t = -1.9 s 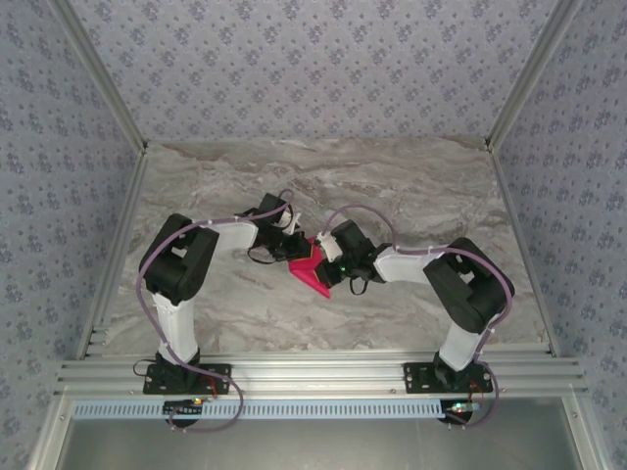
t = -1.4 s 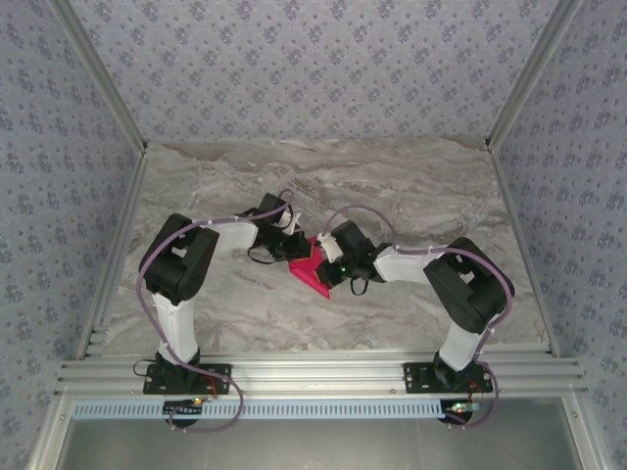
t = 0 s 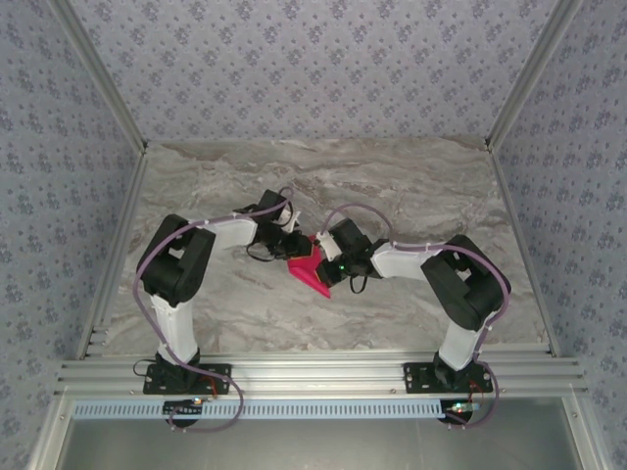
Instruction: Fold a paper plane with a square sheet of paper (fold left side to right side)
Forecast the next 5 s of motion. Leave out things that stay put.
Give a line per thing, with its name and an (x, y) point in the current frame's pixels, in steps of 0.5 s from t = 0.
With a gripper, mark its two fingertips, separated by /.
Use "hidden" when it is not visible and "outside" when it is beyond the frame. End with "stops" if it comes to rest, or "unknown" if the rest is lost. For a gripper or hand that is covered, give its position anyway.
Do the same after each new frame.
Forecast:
robot's left gripper: (305, 256)/(310, 254) (298, 255)/(301, 254) (308, 268)/(311, 267) (304, 275)/(307, 274) (302, 277)/(305, 277) (303, 277)/(305, 277) (303, 277)/(304, 277) (303, 277)/(304, 277) (302, 274)/(305, 273) (312, 286)/(313, 286) (313, 287)/(313, 287)
robot's right gripper: (319, 275)/(320, 275) (319, 275)/(319, 275) (317, 275)/(318, 274) (317, 275)/(318, 275) (315, 274)/(322, 270) (312, 279)/(319, 277) (312, 291)/(319, 289) (316, 293)/(322, 291) (321, 293)/(322, 292) stops

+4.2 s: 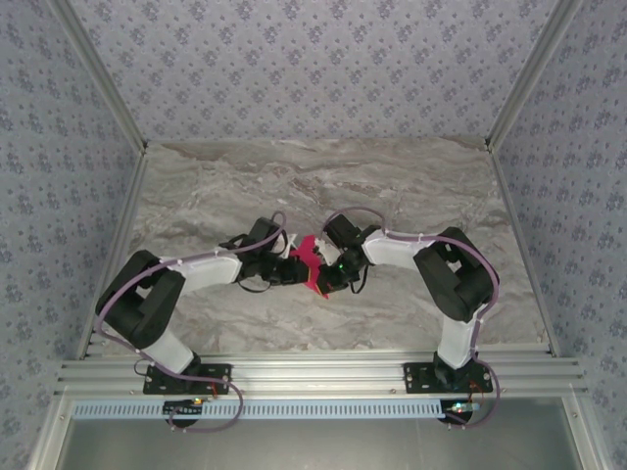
robot's left gripper: (307, 279)/(309, 278) (313, 287)/(314, 287) (312, 287)/(313, 287) (288, 272)/(288, 272) (282, 262)/(284, 262) (310, 279)/(312, 279) stops

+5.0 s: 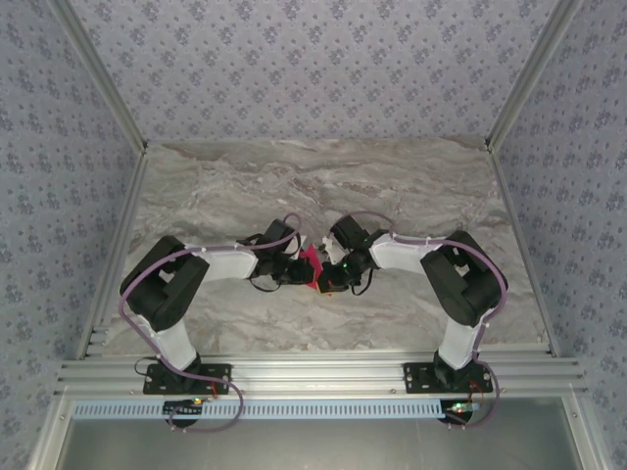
red paper sheet: (312, 268) (312, 268) (312, 268) (311, 268) (306, 265) (302, 262) stops
robot's left gripper: (311, 279)/(311, 279) (311, 279)/(311, 279) (310, 279)/(311, 278) (306, 274)/(310, 274) (279, 271)/(292, 266) (287, 273)/(297, 268) (295, 262)/(301, 258) (297, 258)/(303, 253) (296, 259)/(303, 254) (283, 251)/(295, 243) (282, 264)/(290, 259)
robot's right gripper: (320, 292)/(320, 292) (324, 292)/(324, 292) (327, 293)/(328, 293) (340, 292)/(343, 292) (325, 273)/(334, 270) (310, 284)/(322, 274) (308, 292)/(320, 281) (309, 285)/(318, 277) (314, 280)/(317, 277) stops

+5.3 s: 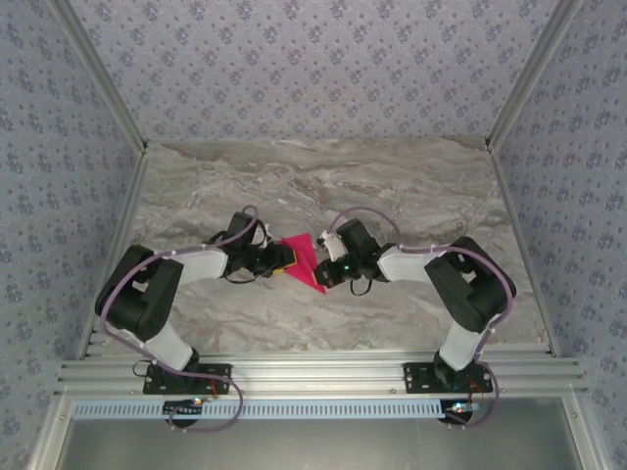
robot's right gripper: (314, 277)/(314, 277) (315, 277)/(316, 277) (315, 277)/(315, 277) (314, 273)/(320, 273) (308, 262)/(314, 262) (315, 264)/(315, 264) stops

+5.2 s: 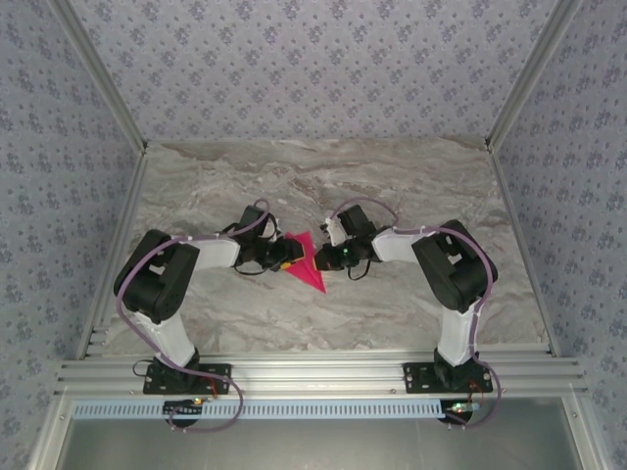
robot's right gripper: (315, 266)/(315, 266) (315, 265)/(316, 265) (315, 265)/(315, 265) (315, 265)/(316, 265) (315, 266)/(316, 266) (315, 266)/(316, 266) (314, 266)/(314, 266) (313, 267)/(317, 266) (305, 266)/(309, 266) (307, 278)/(311, 277) (310, 283)/(315, 282)

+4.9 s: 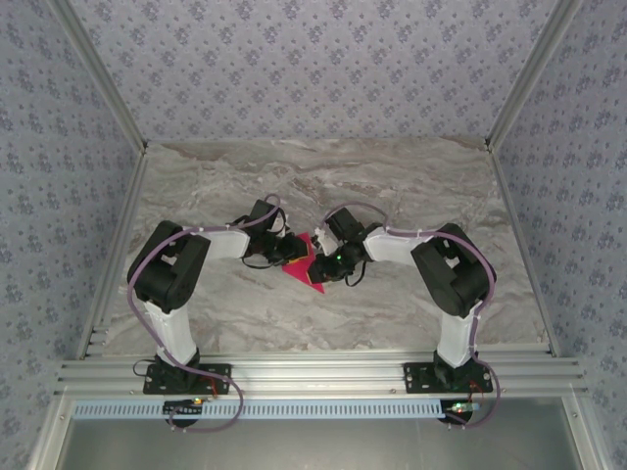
robot's left gripper: (302, 258)/(307, 256) (302, 258)/(307, 256) (304, 261)/(308, 258) (304, 261)/(308, 258) (304, 261)/(308, 258) (302, 259)/(306, 257) (314, 271)/(316, 270) (312, 267)/(313, 266) (303, 246)/(304, 245) (280, 227)/(284, 224) (275, 242)/(283, 236)
robot's right gripper: (310, 282)/(315, 281) (313, 286)/(317, 286) (318, 294)/(322, 293) (333, 307)/(338, 306) (314, 283)/(316, 283) (317, 286)/(318, 286) (318, 286)/(318, 286) (319, 286)/(319, 286) (319, 286)/(319, 286) (318, 286)/(318, 286) (318, 268)/(329, 268)

